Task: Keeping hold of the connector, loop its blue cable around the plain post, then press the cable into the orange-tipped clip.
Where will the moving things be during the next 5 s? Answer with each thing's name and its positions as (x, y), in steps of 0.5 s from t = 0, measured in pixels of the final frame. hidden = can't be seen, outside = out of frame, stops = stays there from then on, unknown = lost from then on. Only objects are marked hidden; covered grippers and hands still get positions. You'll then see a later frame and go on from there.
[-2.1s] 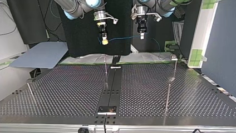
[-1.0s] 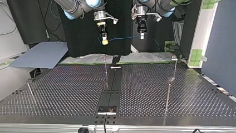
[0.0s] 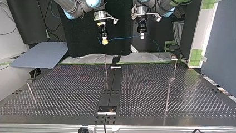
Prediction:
blue cable with connector: (125, 38) (125, 38) (125, 38) (126, 38) (126, 37) (127, 34) (127, 35) (129, 39) (132, 47) (132, 56) (139, 65)
robot's left gripper: (142, 38) (142, 38) (142, 38) (142, 39) (144, 39) (145, 37) (145, 38) (148, 40) (152, 47) (159, 55) (177, 66)
robot's right gripper: (105, 42) (105, 42) (105, 42) (105, 42) (105, 42) (105, 34) (106, 34) (109, 41) (108, 53) (102, 63) (100, 73)

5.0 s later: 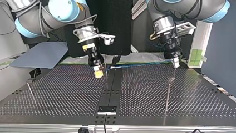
blue cable with connector: (139, 65) (143, 76) (146, 87) (148, 97) (150, 99) (148, 95) (146, 92) (145, 88) (143, 82) (142, 76) (141, 75)
robot's left gripper: (177, 66) (182, 82) (191, 94) (191, 105) (202, 116) (188, 105) (182, 99) (178, 98) (176, 95) (173, 92) (172, 91)
robot's right gripper: (100, 73) (104, 80) (107, 87) (105, 100) (108, 96) (110, 92) (111, 86) (113, 83) (116, 75) (117, 62) (116, 57)

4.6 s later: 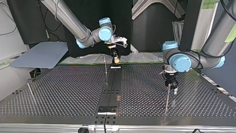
blue cable with connector: (142, 75) (141, 75) (140, 74) (138, 70) (136, 66) (136, 64) (138, 63) (139, 62) (141, 64) (143, 65) (143, 66)
robot's right gripper: (117, 60) (116, 57) (113, 54) (109, 48) (102, 38) (97, 29) (97, 32) (97, 37) (95, 42) (94, 49) (92, 54)

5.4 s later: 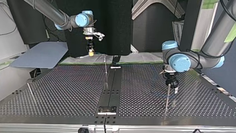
robot's left gripper: (173, 91) (173, 90) (175, 88) (181, 87) (180, 91) (176, 88) (176, 88) (180, 87) (176, 86) (178, 81) (187, 83)

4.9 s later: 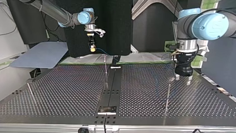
robot's left gripper: (184, 82) (191, 87) (184, 90) (179, 79) (179, 77) (180, 77) (172, 76) (157, 74) (149, 76) (152, 85) (153, 87)

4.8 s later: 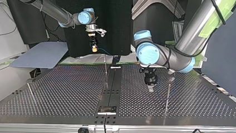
robot's left gripper: (153, 88) (156, 86) (156, 84) (162, 85) (159, 85) (156, 81) (159, 87) (163, 87) (160, 86) (159, 84) (155, 79)

